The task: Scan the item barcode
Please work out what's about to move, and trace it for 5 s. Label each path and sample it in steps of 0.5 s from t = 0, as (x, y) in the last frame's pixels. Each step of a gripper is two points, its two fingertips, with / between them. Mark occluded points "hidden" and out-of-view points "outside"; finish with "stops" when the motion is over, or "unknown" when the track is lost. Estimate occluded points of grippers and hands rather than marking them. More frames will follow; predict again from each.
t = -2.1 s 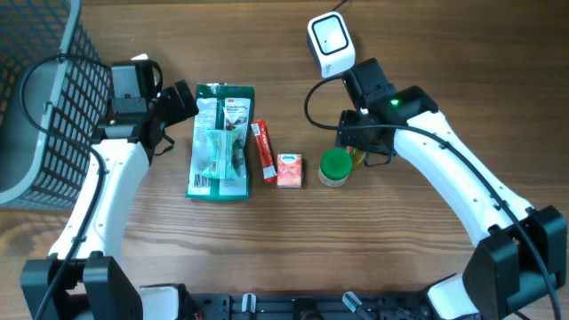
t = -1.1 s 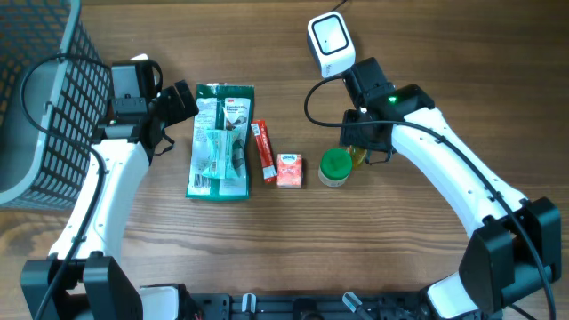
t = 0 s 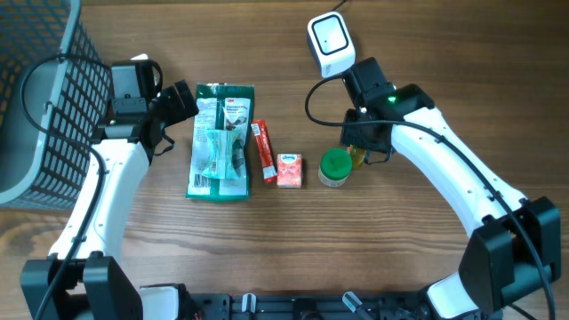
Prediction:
yellow oil bottle: (357, 150) (357, 147) (360, 134) (362, 126) (364, 128) hidden hidden hidden (351, 16) (434, 31) (476, 108)
robot's right gripper: (351, 135)/(375, 140) (354, 136)/(370, 139) (381, 104)/(391, 107) (366, 125)/(371, 127) (379, 119)/(387, 120) (372, 59)/(386, 57) (339, 28)/(351, 21) (334, 20)/(344, 13) (333, 20)/(342, 13) (417, 20)/(433, 19) (484, 102)/(497, 109)

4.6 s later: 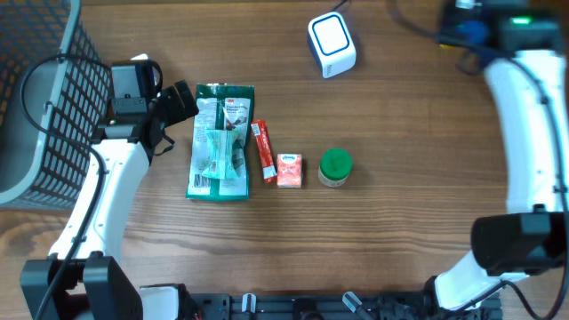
yellow oil bottle: (455, 35) (481, 126) (484, 136) stops
robot's right gripper: (457, 27)/(473, 28) (484, 118)/(496, 126) (470, 119)/(508, 146) (480, 79)/(523, 108) (343, 136)/(380, 139) (309, 155)/(349, 146) (317, 170)/(354, 161) (320, 170)/(351, 162) (319, 169)/(350, 160) (319, 170)/(350, 159) (327, 168)/(354, 160)

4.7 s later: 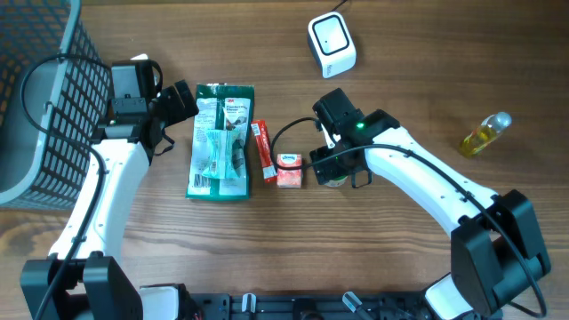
green-lidded jar: (335, 167) (344, 163) (345, 163) (344, 163) (341, 164) (340, 164) (339, 162) (337, 158) stops
robot's right gripper: (320, 171)/(351, 161) (331, 162)/(362, 158) (327, 160)/(369, 153) (326, 162)/(362, 154) (322, 163)/(363, 164) (328, 162)/(357, 169) (321, 163)/(360, 160) (328, 164)/(355, 167) (316, 157)/(356, 154) (318, 150)/(354, 153) (320, 153)/(352, 156)

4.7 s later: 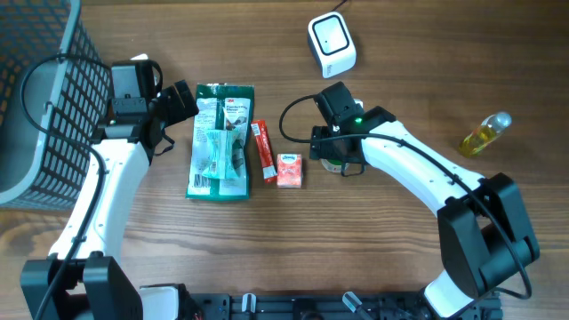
green-lidded jar: (334, 155) (338, 156) (342, 156) (330, 155) (320, 154) (325, 151) (351, 136) (363, 40) (343, 14) (326, 8) (322, 5)
robot's right gripper: (318, 148)/(354, 151) (322, 154)/(354, 157) (330, 156)/(357, 159) (324, 149)/(346, 160) (305, 141)/(316, 165) (305, 140)/(319, 162) (337, 126)/(359, 138) (351, 45)/(380, 41) (330, 23)/(356, 12) (317, 6)/outside (312, 6)/outside

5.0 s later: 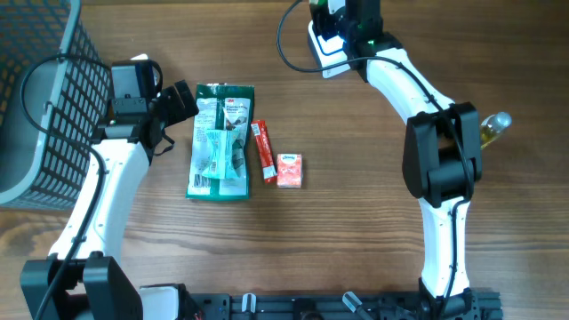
green-lidded jar: (322, 5) (356, 73) (390, 140) (409, 154) (424, 155) (444, 156) stops
robot's right gripper: (312, 6)/outside (391, 62)/(421, 63) (377, 147)/(413, 149) (363, 109)/(379, 109) (383, 152)/(400, 152) (384, 149)/(402, 151) (295, 146)/(308, 146) (299, 165)/(309, 165) (295, 167)/(306, 169) (294, 169)/(304, 170) (295, 168)/(300, 169)

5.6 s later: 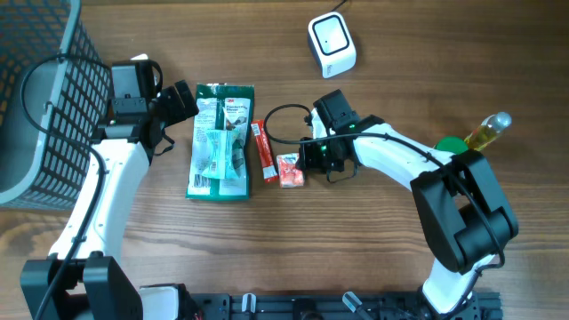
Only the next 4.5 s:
pink tissue pack: (291, 171) (292, 168) (312, 132) (337, 124) (338, 126) (344, 119) (359, 103) (374, 87) (377, 80) hidden
robot's right gripper: (298, 166)/(300, 166) (300, 163)/(301, 163) (324, 127)/(324, 126) (349, 119)/(349, 119) (349, 120)/(349, 120) (349, 121)/(348, 121) (332, 143)/(333, 143) (381, 93)/(381, 93) (366, 61)/(366, 61) (332, 19)/(332, 19)

